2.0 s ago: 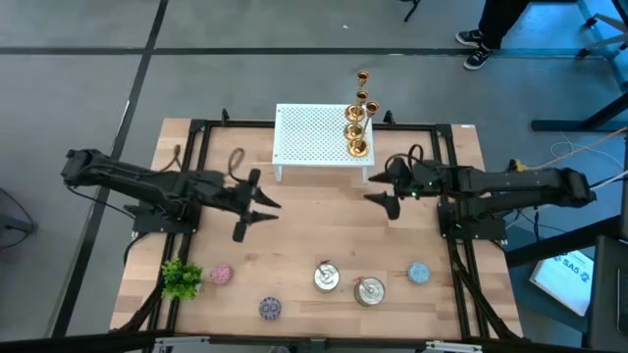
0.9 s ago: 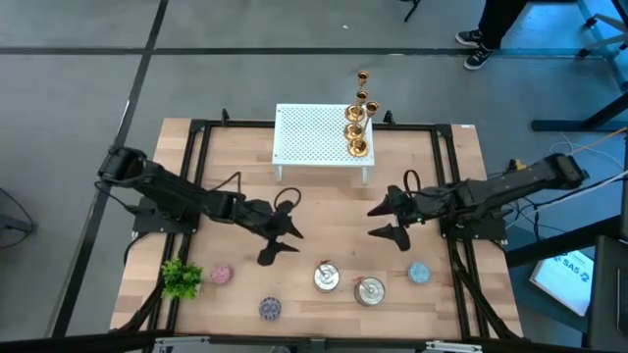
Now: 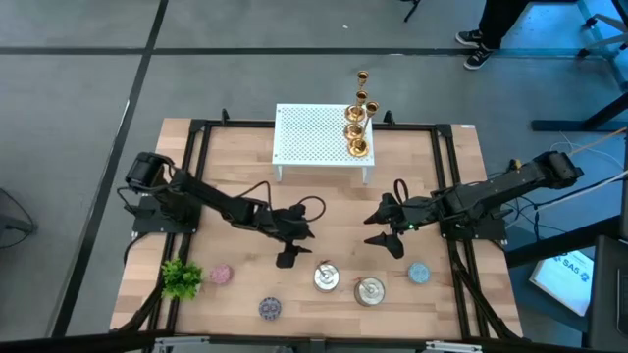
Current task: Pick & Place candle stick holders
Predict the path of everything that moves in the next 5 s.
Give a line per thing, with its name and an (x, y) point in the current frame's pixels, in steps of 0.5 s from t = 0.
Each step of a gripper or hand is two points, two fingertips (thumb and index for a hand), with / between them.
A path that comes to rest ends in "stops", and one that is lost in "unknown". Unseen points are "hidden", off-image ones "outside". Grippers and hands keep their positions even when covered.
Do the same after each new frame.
robot's left gripper: (315, 238)/(312, 252) (309, 241)/(305, 260) (298, 274)/(292, 295) (286, 304)/(276, 328) (287, 288)/(279, 312) (280, 298)/(271, 321) (275, 298)/(267, 321) (278, 294)/(273, 314) (294, 243)/(293, 262) (305, 159)/(311, 175) (320, 115)/(328, 130)
robot's right gripper: (365, 241)/(364, 223) (364, 241)/(364, 223) (365, 241)/(364, 223) (364, 240)/(364, 222) (364, 239)/(364, 221) (364, 239)/(364, 221) (364, 239)/(364, 221) (364, 239)/(364, 221) (366, 240)/(366, 221) (365, 236)/(365, 216) (362, 225)/(365, 206)

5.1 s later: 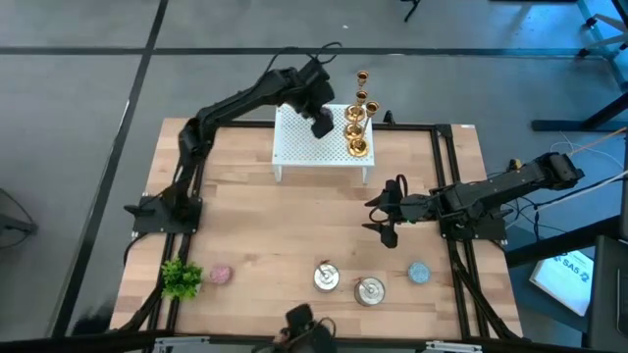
operator's hand: (293, 335)/(285, 329) (298, 330)/(288, 322) (302, 326)/(292, 315) (305, 323)/(293, 310) (288, 339)/(278, 331) (276, 351)/(267, 345) outside outside outside outside outside
robot's left gripper: (324, 113)/(331, 127) (325, 106)/(333, 121) (326, 108)/(333, 123) (331, 106)/(340, 123) (324, 91)/(334, 109) (320, 97)/(329, 115) (324, 87)/(325, 87) (324, 95)/(324, 95) (324, 105)/(324, 105) (322, 104)/(322, 104) (304, 126)/(304, 126)

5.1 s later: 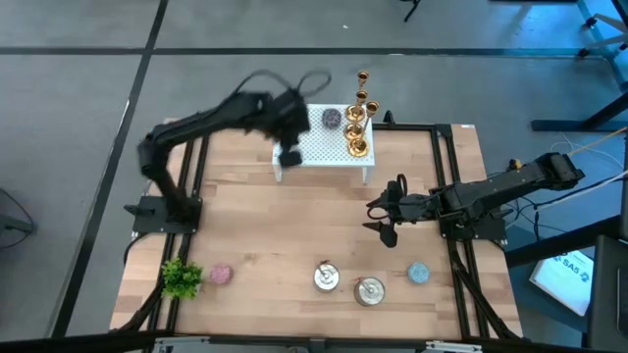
robot's left gripper: (298, 143)/(298, 144) (256, 226)/(256, 226) (251, 243)/(253, 250) (247, 258)/(248, 268) (244, 261)/(246, 270) (243, 261)/(244, 269) (232, 263)/(234, 271) (231, 264)/(232, 273) (229, 261)/(232, 277) (217, 267)/(220, 287) (217, 264)/(221, 284)
robot's right gripper: (363, 224)/(367, 206) (362, 224)/(365, 205) (362, 224)/(365, 204) (370, 228)/(371, 207) (392, 233)/(390, 211) (391, 234)/(386, 212) (387, 211)/(387, 190) stops

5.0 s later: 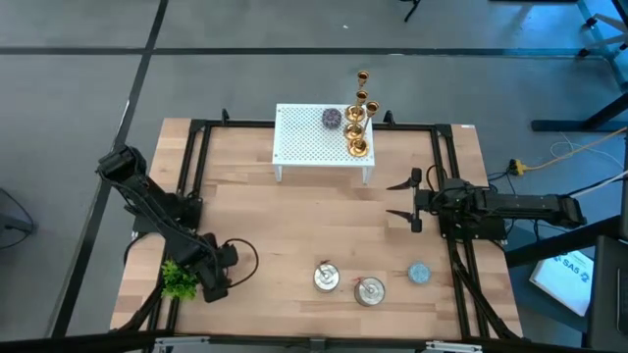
pink patterned candle tin: hidden hidden hidden hidden (290, 156) (299, 141) (306, 131) (307, 131) (307, 131) (317, 131) (325, 133)
robot's left gripper: (217, 264)/(221, 284) (221, 267)/(225, 287) (224, 264)/(230, 281) (251, 233)/(258, 250) (280, 169)/(288, 186) (299, 134)/(308, 148) (304, 124)/(314, 140) (307, 111)/(317, 130) (286, 128)/(288, 134) (304, 129)/(304, 129) (316, 134)/(316, 134)

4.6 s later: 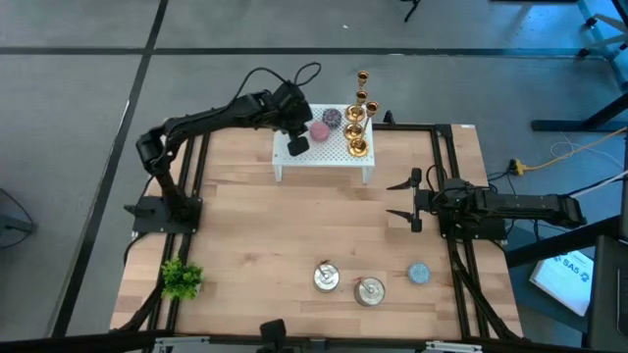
pink patterned candle tin: (319, 131) (326, 133) (332, 134) stops
robot's left gripper: (308, 130)/(308, 130) (319, 134)/(319, 134) (311, 136)/(311, 136) (294, 165)/(294, 165) (271, 178)/(271, 178) (255, 177)/(255, 177) stops
robot's right gripper: (386, 210)/(387, 189) (386, 210)/(387, 189) (386, 210)/(387, 189) (386, 210)/(387, 189) (389, 214)/(386, 193) (394, 224)/(387, 205) (392, 214)/(392, 198) (408, 229)/(413, 212) (417, 246)/(426, 230) (417, 262)/(424, 245) (417, 270)/(424, 250)

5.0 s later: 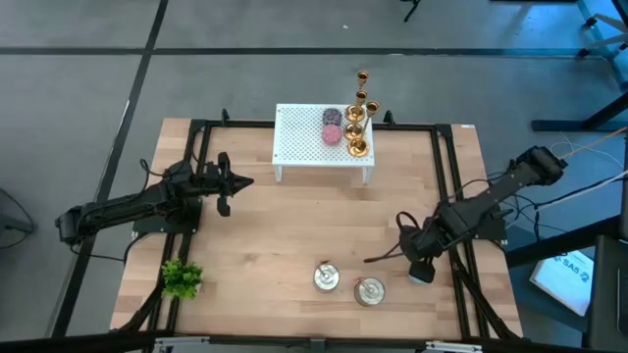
robot's right gripper: (417, 270)/(424, 250) (419, 280)/(428, 257) (417, 286)/(425, 262) (414, 281)/(421, 263) (411, 274)/(417, 257) (392, 253)/(396, 235) (360, 224)/(362, 205) (333, 189)/(336, 170) (314, 165)/(319, 146) (313, 161)/(319, 142) (313, 163)/(320, 139)

